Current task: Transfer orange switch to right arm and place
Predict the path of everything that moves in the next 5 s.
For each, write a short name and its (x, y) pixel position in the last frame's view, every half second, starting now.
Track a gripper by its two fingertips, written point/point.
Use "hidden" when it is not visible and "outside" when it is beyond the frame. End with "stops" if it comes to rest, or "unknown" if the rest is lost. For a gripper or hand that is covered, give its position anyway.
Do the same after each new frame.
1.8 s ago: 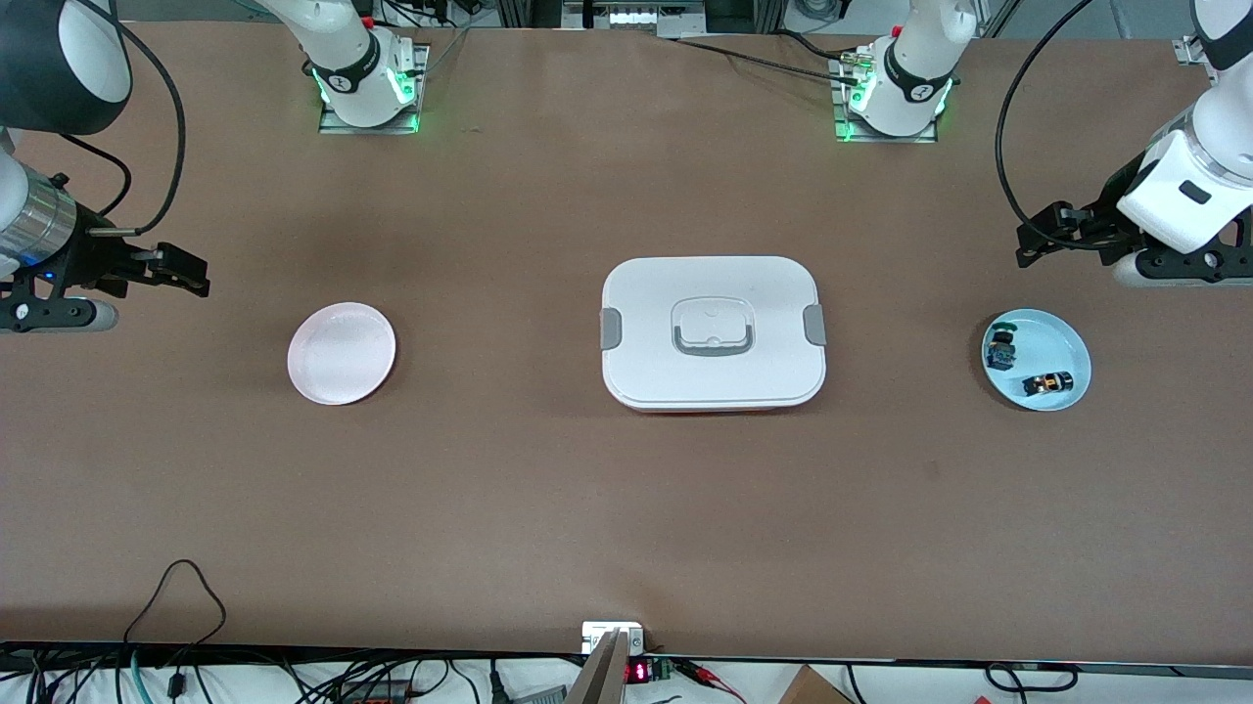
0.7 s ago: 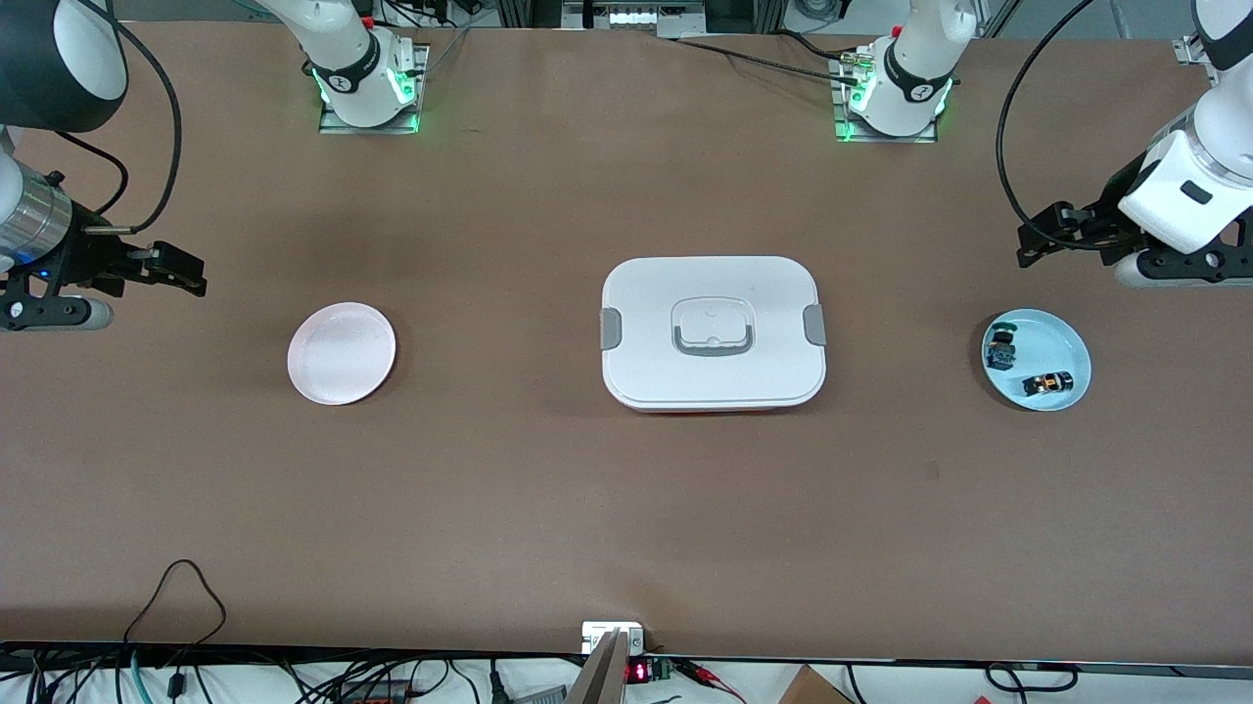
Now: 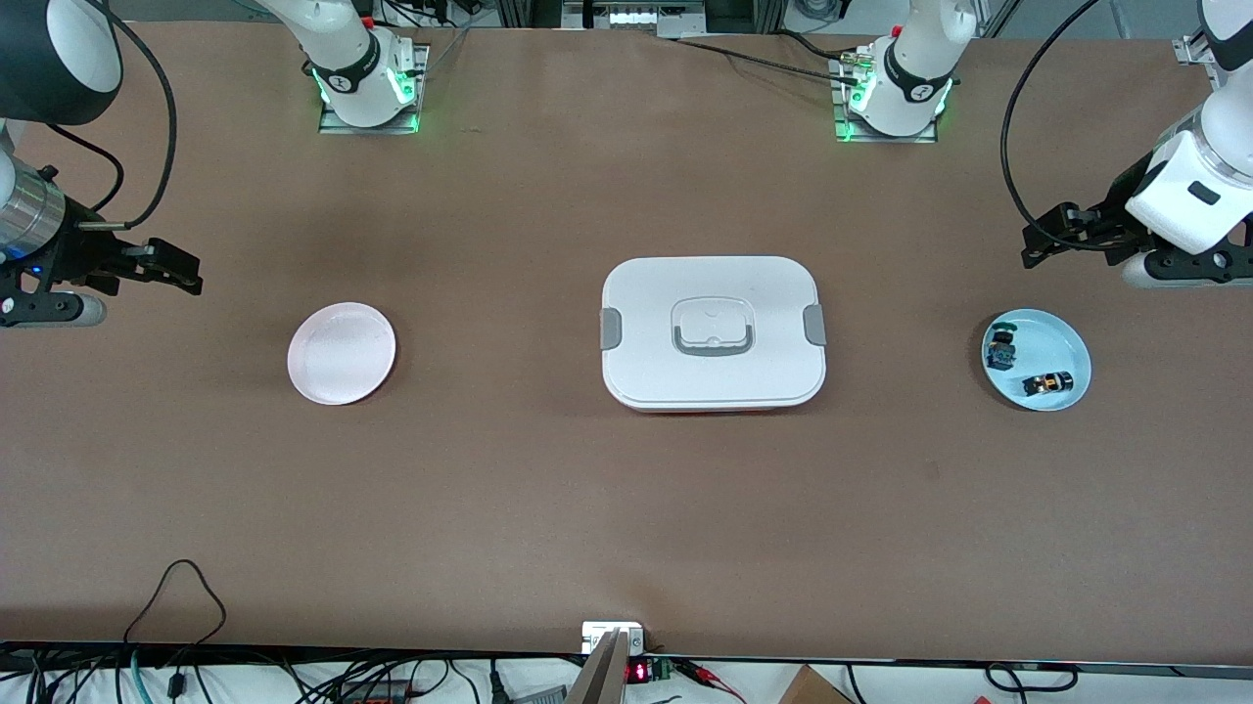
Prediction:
robot's left gripper: (1026, 261)/(1103, 259) (1029, 262)/(1105, 260) (1044, 276)/(1119, 271) (1026, 293)/(1097, 288) (1038, 366)/(1097, 358) (1036, 387)/(1090, 381) stops

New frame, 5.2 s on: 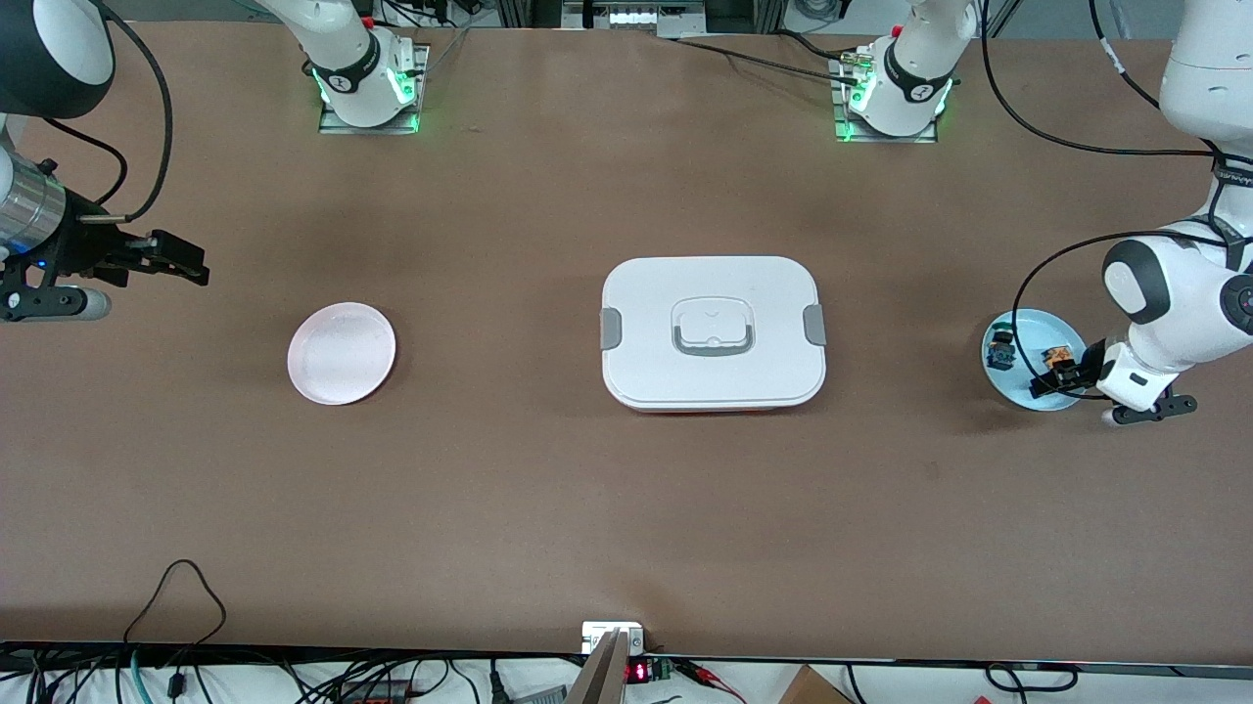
orange and black switch: (1059, 364) (1059, 364) (1059, 364) (1059, 364) (1059, 364) (1059, 364) (1059, 364) (1058, 362) (1056, 356) (1037, 355) (1015, 355)
robot's left gripper: (1035, 394)/(1082, 385) (1033, 394)/(1081, 386) (1039, 386)/(1091, 391) (1043, 362)/(1090, 390) (1043, 341)/(1068, 387) (1064, 353)/(1076, 403) (1063, 345)/(1076, 393) (1058, 343)/(1072, 391) (1053, 340)/(1064, 383) (1052, 345)/(1067, 380) (1031, 335)/(1044, 373)

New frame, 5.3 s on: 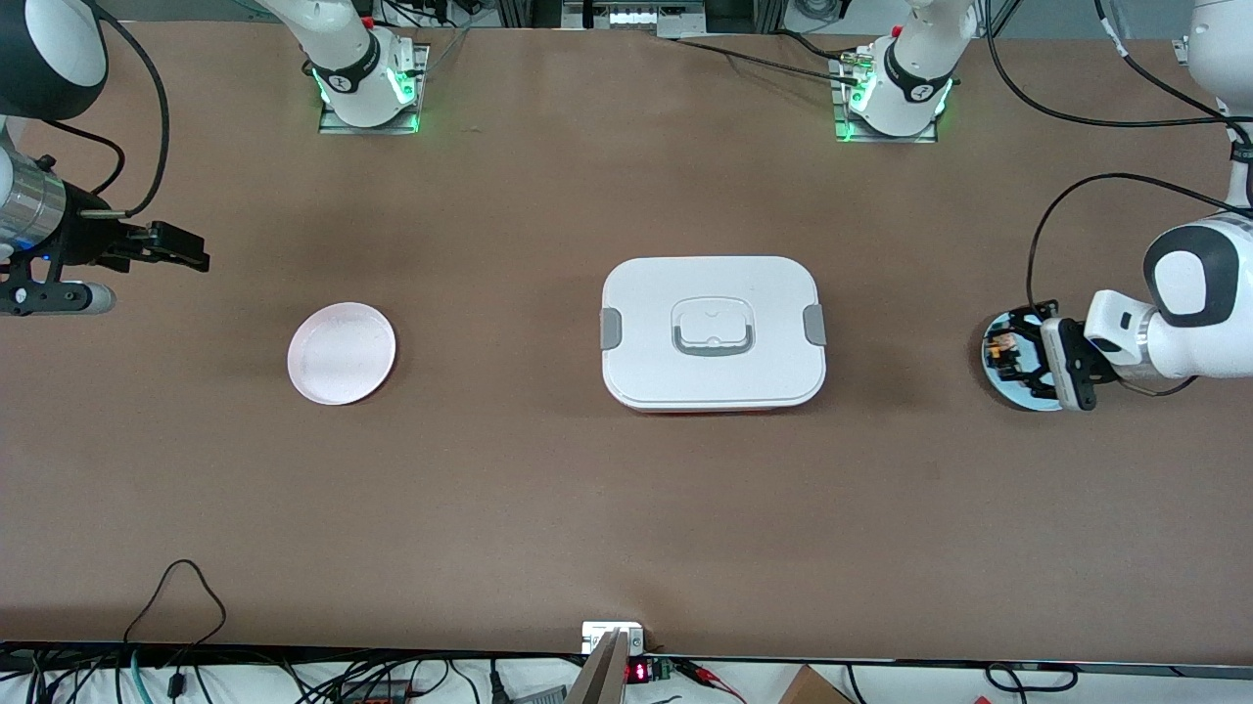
orange and black switch: (1002, 356) (892, 325) (769, 284) (666, 267) (630, 265) (599, 261) (584, 258) stops
robot's left gripper: (990, 335)/(1000, 375) (892, 297)/(884, 344) (766, 246)/(751, 299) (652, 238)/(646, 295) (611, 236)/(608, 293) (593, 232)/(589, 287) (578, 227)/(575, 283) stops
robot's right gripper: (132, 265)/(203, 264) (142, 270)/(212, 269) (154, 272)/(224, 269) (207, 270)/(277, 260) (306, 261)/(360, 244) (425, 238)/(453, 215) (491, 242)/(490, 234) (535, 266)/(527, 255) (555, 281)/(543, 265) (582, 264)/(570, 248) (596, 252)/(588, 235)

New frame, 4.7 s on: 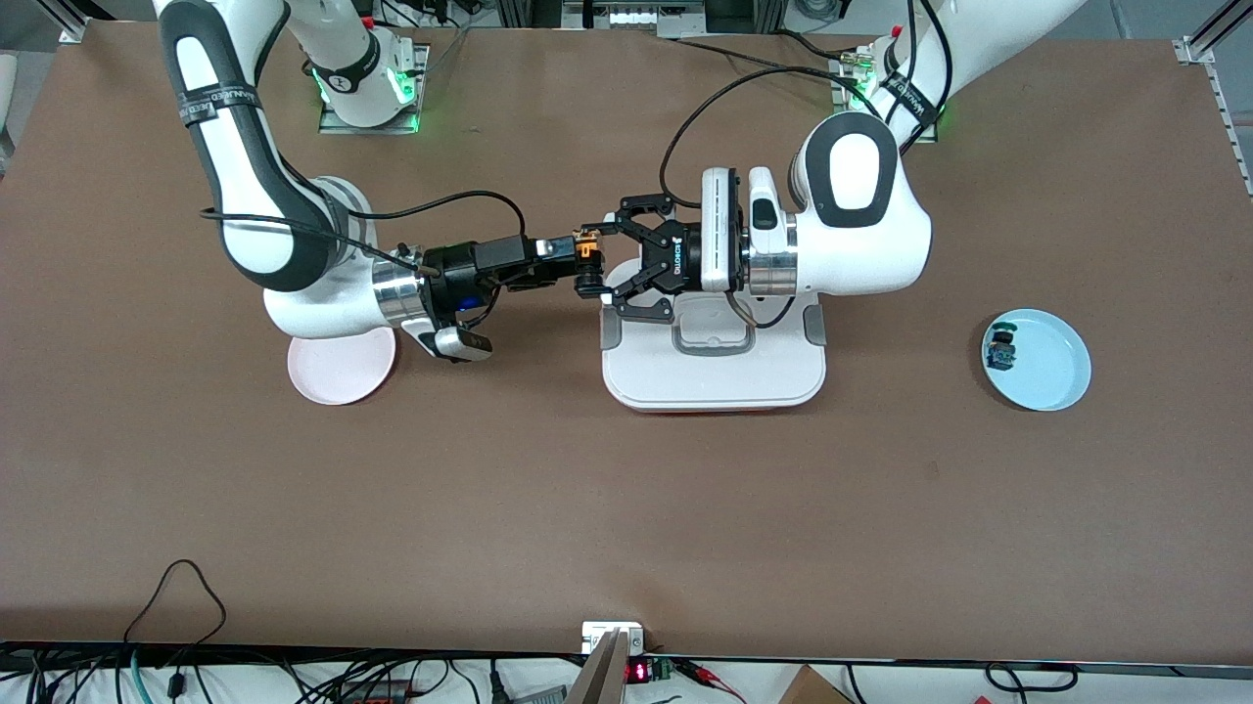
orange and black switch: (589, 264) (589, 264) (589, 264) (588, 265) (588, 266) (563, 270) (534, 275) (511, 280) hidden hidden hidden
robot's left gripper: (581, 234)/(579, 290) (581, 234)/(579, 290) (581, 234)/(579, 290) (581, 234)/(579, 289) (586, 229)/(583, 297) (591, 230)/(589, 303) (603, 224)/(598, 298) (694, 217)/(678, 289) (743, 195)/(734, 264) (823, 201)/(847, 264) (861, 245)/(911, 289)
robot's right gripper: (586, 260)/(576, 243) (598, 252)/(589, 236) (598, 256)/(586, 242) (603, 253)/(597, 243) (603, 254)/(597, 243) (601, 256)/(595, 245) (569, 276)/(563, 267) (512, 268)/(513, 257) (444, 267)/(454, 251) (340, 305)/(350, 283) (303, 340)/(311, 316)

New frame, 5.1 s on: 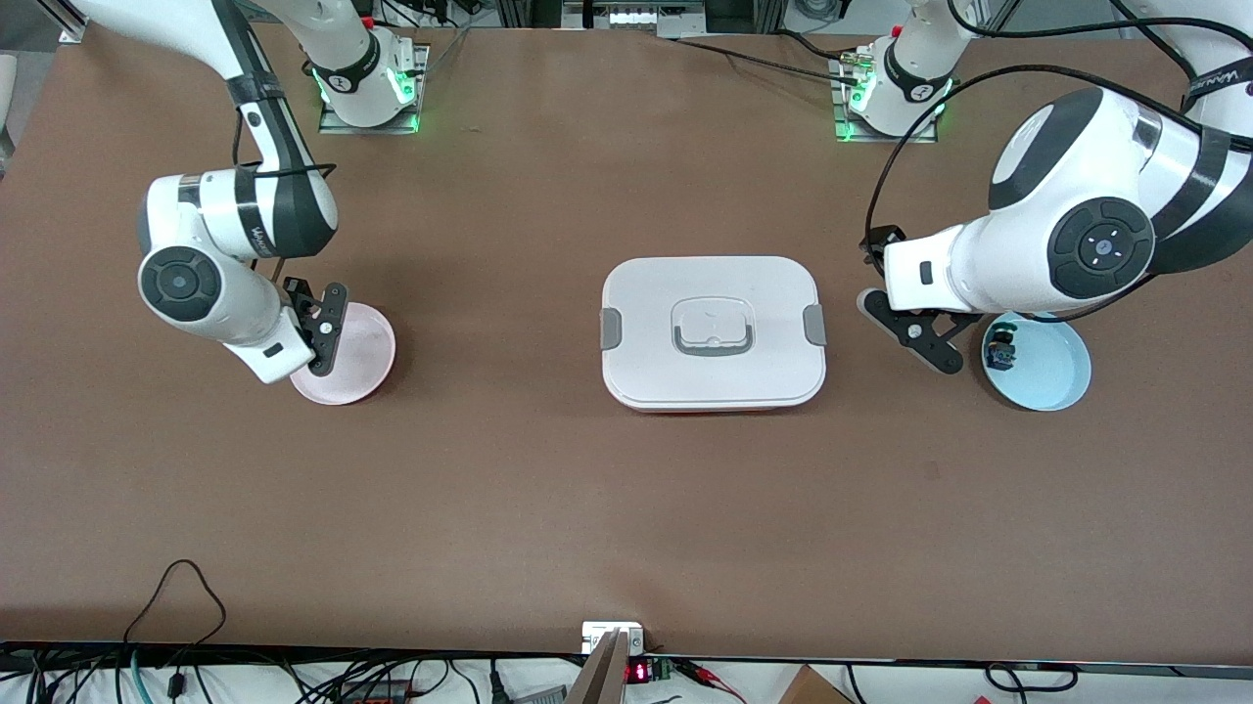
robot's left gripper: (871, 257)/(923, 299) (889, 269)/(950, 304) (960, 295)/(1033, 302) (1003, 245)/(1082, 246) (1028, 246)/(1108, 243) stops
robot's right gripper: (302, 347)/(308, 324) (316, 349)/(320, 327) (320, 358)/(324, 336) (332, 362)/(335, 341) (334, 361)/(339, 330) (306, 382)/(318, 330) (277, 393)/(302, 335) (267, 387)/(314, 335) (256, 328)/(314, 314) (195, 283)/(263, 284) (99, 267)/(174, 273)

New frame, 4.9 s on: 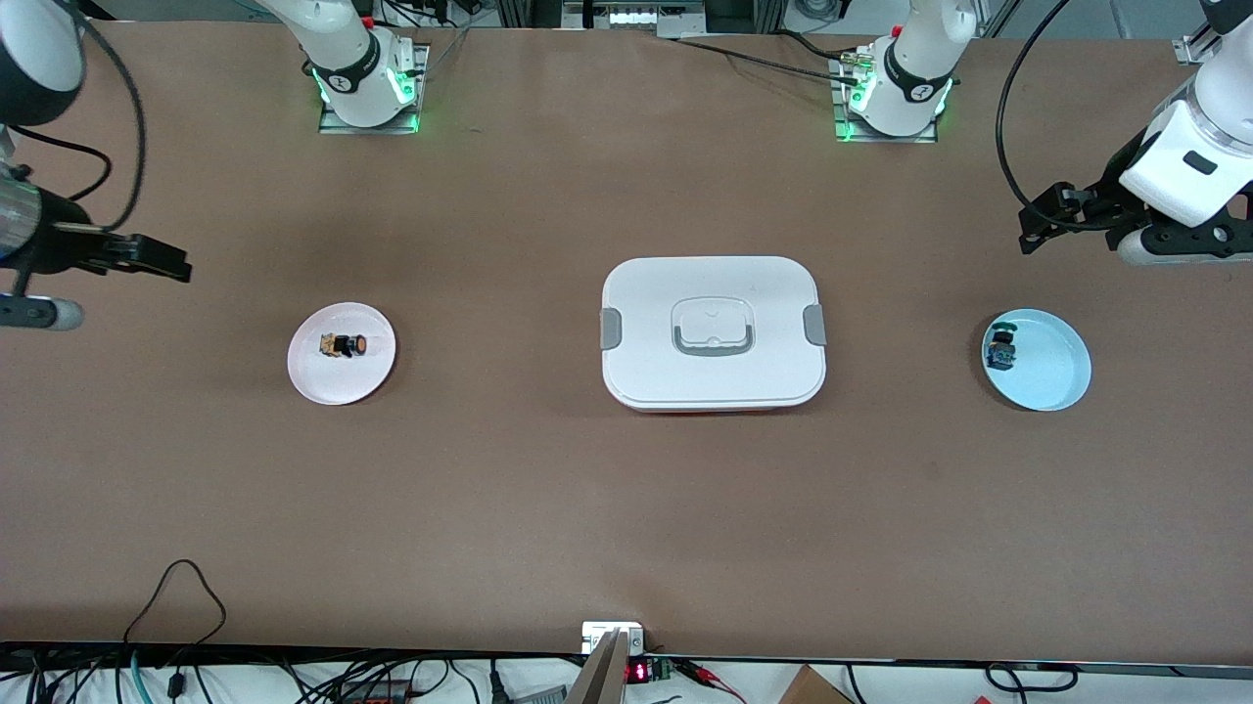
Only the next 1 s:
robot's right gripper: (111, 267)/(185, 274) (100, 271)/(172, 277) (94, 249)/(167, 254)

